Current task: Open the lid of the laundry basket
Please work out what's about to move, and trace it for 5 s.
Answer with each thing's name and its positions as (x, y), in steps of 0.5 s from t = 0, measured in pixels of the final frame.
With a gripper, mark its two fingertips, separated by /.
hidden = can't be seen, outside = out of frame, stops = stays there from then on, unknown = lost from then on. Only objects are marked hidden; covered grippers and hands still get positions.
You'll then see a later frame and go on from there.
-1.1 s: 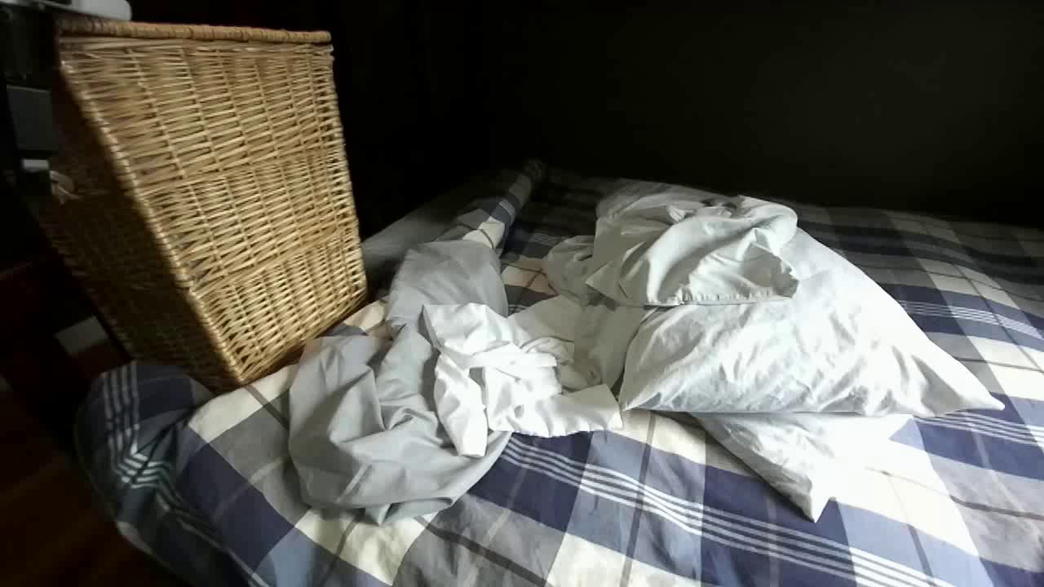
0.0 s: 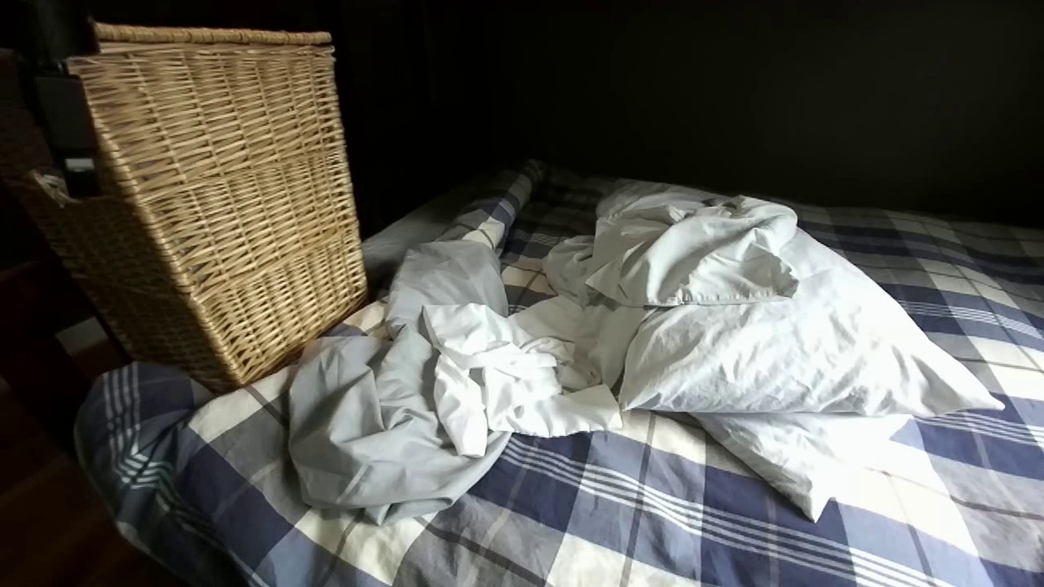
wicker basket lid: (157, 33) (157, 33) (157, 33) (157, 33) (157, 33) (157, 33) (157, 33) (156, 32) (149, 25) (132, 12) (112, 7)
black robot gripper: (83, 196)/(91, 191) (115, 147)/(123, 143) (146, 98)/(156, 94) (123, 63)/(133, 61) (121, 51)/(130, 49) (121, 51)/(130, 49) (104, 47)/(114, 45) (82, 45)/(92, 43) (72, 44)/(82, 42) outside outside

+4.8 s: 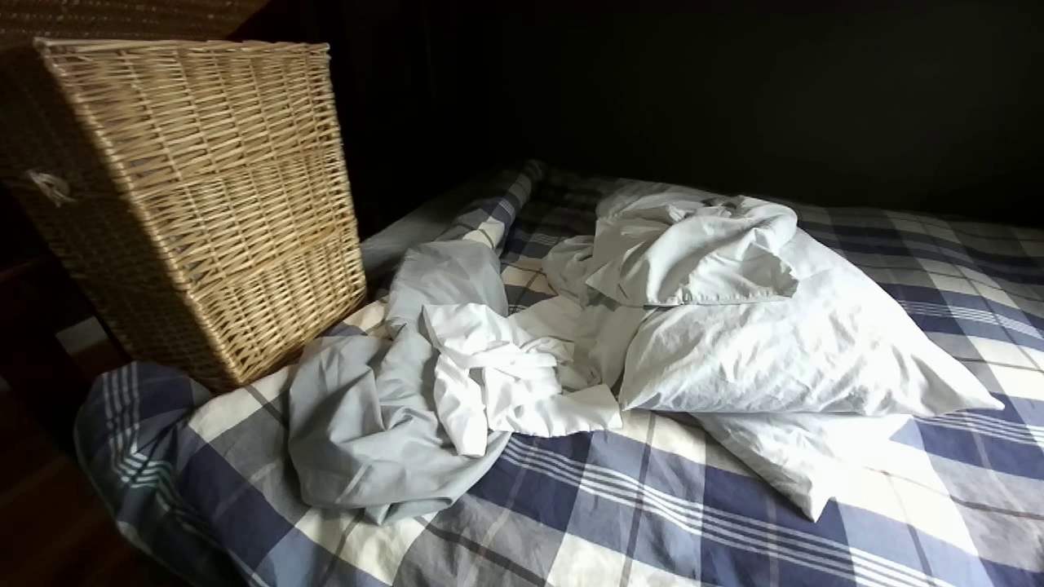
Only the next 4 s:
wicker basket lid: (117, 7) (104, 7) (99, 7) (98, 8) (94, 11) (90, 16) hidden hidden hidden

